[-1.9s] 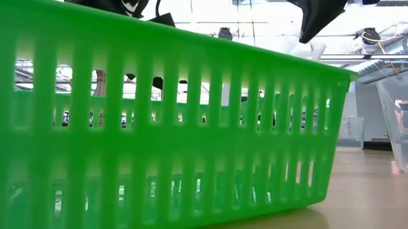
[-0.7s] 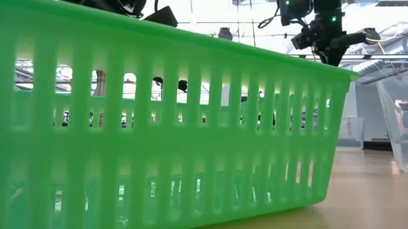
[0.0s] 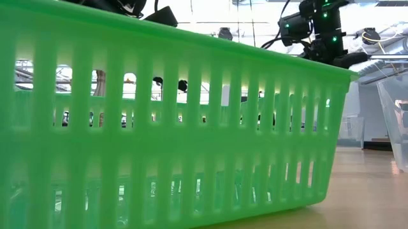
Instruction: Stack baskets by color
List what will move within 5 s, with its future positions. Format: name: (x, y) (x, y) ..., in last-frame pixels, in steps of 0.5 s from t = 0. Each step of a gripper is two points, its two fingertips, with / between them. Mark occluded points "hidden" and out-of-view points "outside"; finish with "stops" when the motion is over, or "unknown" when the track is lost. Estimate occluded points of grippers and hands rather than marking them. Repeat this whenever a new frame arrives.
clear plastic bin: (323, 107) (323, 110) (323, 112) (323, 113) (323, 113) (323, 114) (323, 118) (324, 124) stops
left gripper: (186, 90)/(182, 88) (186, 90)/(182, 88) (186, 90)/(182, 88) (187, 92)/(183, 90) (187, 92)/(184, 90) (187, 93)/(183, 91) (186, 94)/(183, 92) (180, 95)/(177, 93) (144, 94)/(140, 92) (73, 92)/(67, 90) (29, 105)/(22, 103)
right gripper: (333, 95)/(330, 94) (335, 99)/(331, 98) (335, 101)/(331, 99) (335, 101)/(331, 99) (335, 101)/(331, 99) (335, 101)/(331, 99) (334, 98)/(327, 97) (323, 87)/(316, 85) (295, 61)/(291, 58) (276, 60)/(273, 57) (281, 70)/(277, 64)

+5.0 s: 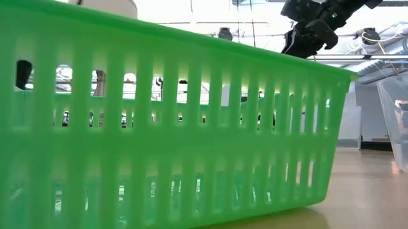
left gripper: (29, 105)/(22, 103) (23, 106)/(17, 104) (17, 108)/(11, 106) (16, 109)/(10, 107) (16, 110)/(10, 108) (24, 114)/(17, 112) (61, 125)/(55, 123) (105, 117)/(98, 115) (148, 94)/(142, 93) (185, 90)/(179, 88) (202, 111)/(196, 109)
right gripper: (281, 70)/(277, 64) (281, 71)/(277, 64) (282, 71)/(277, 65) (284, 72)/(278, 66) (286, 74)/(280, 68) (288, 75)/(281, 69) (287, 75)/(280, 69) (288, 70)/(282, 65) (292, 63)/(288, 59) (298, 59)/(295, 55) (299, 60)/(296, 55)

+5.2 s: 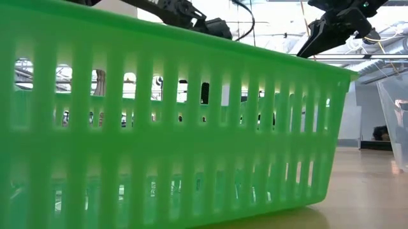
left gripper: (207, 116)/(200, 115) (205, 119)/(196, 118) (205, 119)/(196, 118) (205, 123)/(197, 122) (205, 130)/(199, 128) (204, 129)/(198, 127) (204, 128)/(197, 126) (197, 115)/(190, 113) (186, 94)/(178, 92) (175, 73)/(167, 71) outside

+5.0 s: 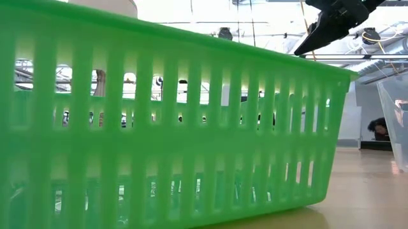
green slotted basket: (156, 121) (156, 121) (156, 121) (159, 135) (187, 116) (214, 98) (231, 87) (231, 89) (232, 94) (241, 93) (249, 92)
left gripper: outside outside (96, 73)/(112, 64) (59, 128)/(82, 125) (117, 110)/(132, 106) (176, 91)/(182, 87) (211, 80)/(212, 76) (211, 79)/(213, 76) (190, 64)/(193, 60) (158, 64)/(160, 61) (160, 71)/(163, 67)
right gripper: (296, 55)/(294, 52) (295, 50)/(292, 46) (293, 48)/(291, 44) (287, 39)/(284, 35) (271, 57)/(269, 53) (255, 75)/(253, 71) (245, 88)/(243, 84) (244, 92)/(242, 88) (244, 98)/(242, 94) (251, 97)/(250, 94) (258, 96)/(256, 93)

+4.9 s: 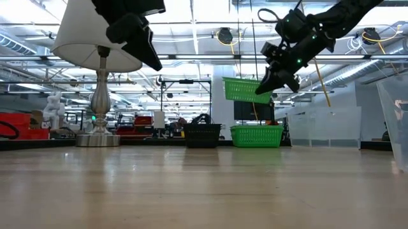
green slotted basket: (248, 90) (252, 101) (253, 108) (254, 116) (255, 123) (256, 132) stops
left gripper: (158, 71)/(162, 67) (165, 68)/(169, 65) (167, 66)/(171, 63) (170, 65)/(173, 61) (170, 64)/(173, 61) (171, 64)/(174, 61) (173, 62)/(176, 58) (175, 59)/(179, 54) (184, 59)/(190, 51) (194, 60)/(200, 49) (198, 60)/(204, 47)
right gripper: (257, 94)/(256, 92) (260, 102)/(258, 100) (262, 110)/(260, 107) (264, 117)/(262, 115) (265, 122)/(263, 119) (267, 112)/(264, 108) (284, 92)/(281, 88) (304, 70)/(301, 66) outside outside outside

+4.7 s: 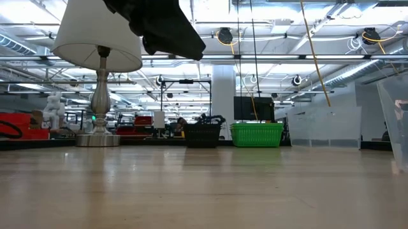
clear plastic bin: (400, 123) (398, 124) (396, 124) (391, 123) (386, 122) (395, 124) (394, 123) (391, 121) (364, 74) (323, 32) (301, 27)
left gripper: (198, 60)/(205, 48) (198, 60)/(204, 47) (198, 59)/(203, 46) (201, 55)/(207, 41) (206, 50)/(212, 35) (206, 49)/(212, 34) (205, 48)/(211, 33) (205, 47)/(210, 31) (205, 46)/(210, 36) (202, 53)/(207, 48) (196, 57)/(200, 52)
right gripper: outside outside outside outside outside outside outside (397, 50)/(385, 31) outside (365, 20)/(361, 17) (335, 30)/(332, 27)

